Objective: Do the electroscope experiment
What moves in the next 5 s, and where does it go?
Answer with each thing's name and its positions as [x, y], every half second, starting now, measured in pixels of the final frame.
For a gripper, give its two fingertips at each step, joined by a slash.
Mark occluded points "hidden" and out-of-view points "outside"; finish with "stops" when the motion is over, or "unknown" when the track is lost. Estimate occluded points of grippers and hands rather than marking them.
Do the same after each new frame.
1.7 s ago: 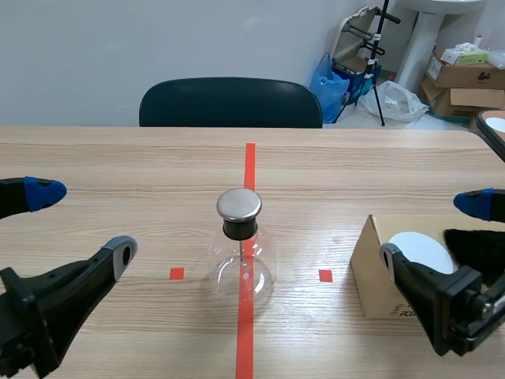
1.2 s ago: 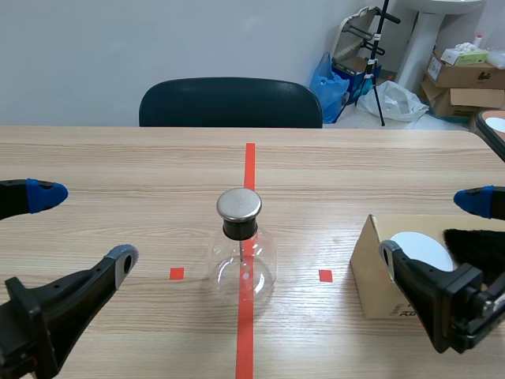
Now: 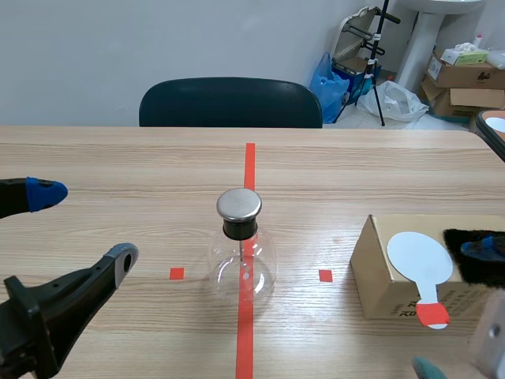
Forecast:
robot's right gripper: [419, 367]/[464, 264] outside outside outside/[487, 304] [418, 328]/[457, 263] [412, 331]/[447, 267] [409, 332]/[444, 268] [422, 308]/[428, 296] [425, 301]/[426, 300] stops

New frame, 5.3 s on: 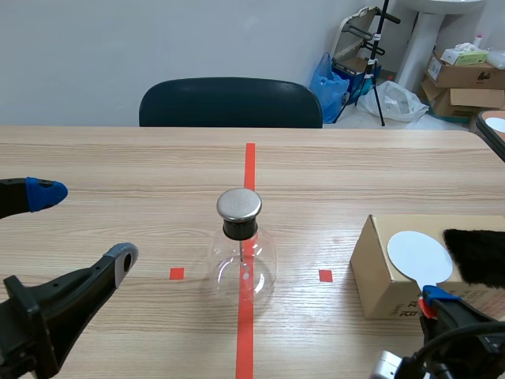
white round paddle with red-taped handle: [422, 271] [422, 271] [422, 271] [422, 271] [422, 271] [423, 271] [408, 240] [389, 201] [370, 162] [364, 170] [358, 178]
robot's left gripper: [69, 195]/[131, 244] [69, 195]/[131, 244] [69, 195]/[131, 244] [69, 195]/[131, 244] [69, 195]/[131, 244] [69, 195]/[131, 244] [69, 195]/[131, 244] [100, 232]/[102, 235] [127, 276]/[127, 276] [181, 283]/[181, 283] [198, 273]/[198, 273]
robot's right gripper: [425, 301]/[426, 300] [425, 301]/[426, 300] [425, 301]/[426, 300] [425, 301]/[426, 300] [425, 301]/[426, 300] [426, 301]/[426, 300] [435, 264]/[436, 263] [400, 207]/[400, 206] [368, 189]/[369, 188] [354, 206]/[354, 205] [354, 206]/[354, 205]

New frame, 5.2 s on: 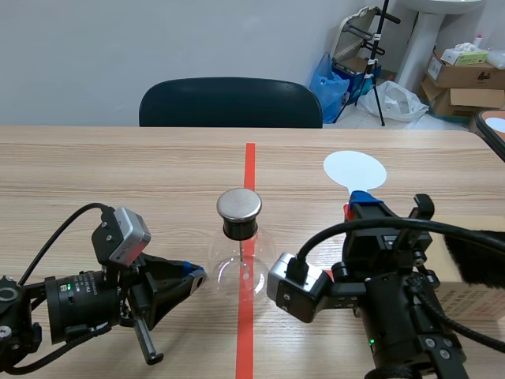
white round paddle with red-taped handle: [356, 182] [356, 182] [356, 182] [356, 182] [356, 182] [356, 182] [356, 182] [356, 182] [356, 182] [350, 182] [315, 186]
robot's right gripper: [354, 206]/[354, 205] [354, 206]/[354, 205] [354, 206]/[354, 205] [354, 206]/[354, 205] [354, 206]/[354, 205] [354, 206]/[354, 205] [354, 206]/[354, 205] [354, 206]/[354, 205] [354, 206]/[354, 205] [354, 206]/[354, 205] [313, 211]/[313, 210]

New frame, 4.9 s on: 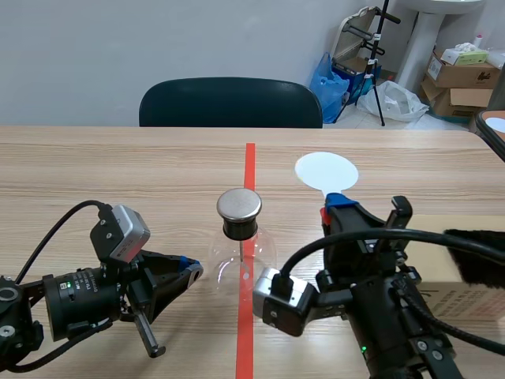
white round paddle with red-taped handle: [328, 183] [261, 199] [249, 204] [246, 205] [258, 201] [320, 186] [384, 183] [386, 184] [326, 185] [278, 198] [239, 208]
robot's right gripper: [326, 209]/[326, 208] [270, 227]/[270, 226] [257, 233]/[258, 232] [257, 233]/[258, 232] [258, 233]/[258, 232] [324, 209]/[324, 208] [382, 206]/[383, 205] [388, 206]/[388, 205] [322, 209]/[322, 208] [262, 231]/[262, 230] [252, 237]/[252, 236]

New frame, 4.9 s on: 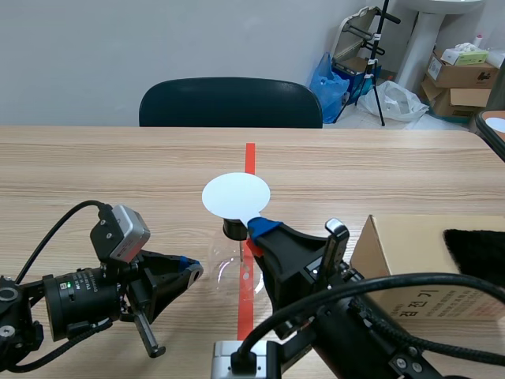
white round paddle with red-taped handle: [239, 208] [239, 208] [239, 208] [297, 197] [354, 187] [377, 182] stops
robot's right gripper: [252, 237]/[252, 236] [252, 237]/[252, 236] [252, 237]/[252, 236] [298, 216]/[298, 215] [361, 205]/[362, 204] [373, 205]/[373, 204] stops

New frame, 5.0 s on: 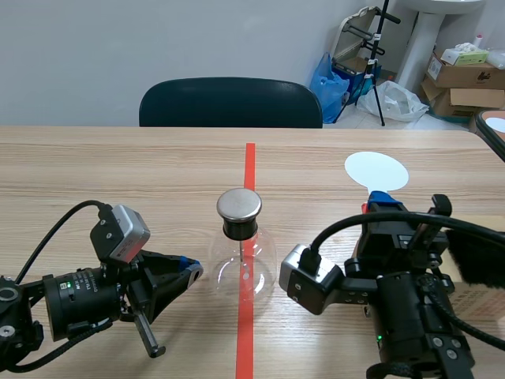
white round paddle with red-taped handle: [376, 182] [376, 182] [376, 182] [382, 181] [411, 196] [453, 228] [495, 244] [497, 266] [501, 271] [503, 273] [497, 273]
robot's left gripper: [200, 267]/[200, 267] [200, 267]/[200, 267] [200, 267]/[200, 267] [200, 267]/[200, 267] [200, 267]/[200, 267] [197, 267]/[197, 267] [158, 264]/[158, 264] [141, 278]/[141, 278] [137, 310]/[137, 310] [121, 328]/[121, 328] [106, 324]/outside
robot's right gripper: [373, 205]/[373, 204] [373, 205]/[373, 204] [373, 205]/[373, 204] [374, 205]/[374, 204] [414, 207]/[415, 206] [468, 256]/[468, 255] outside outside outside outside [503, 310]/[503, 309]

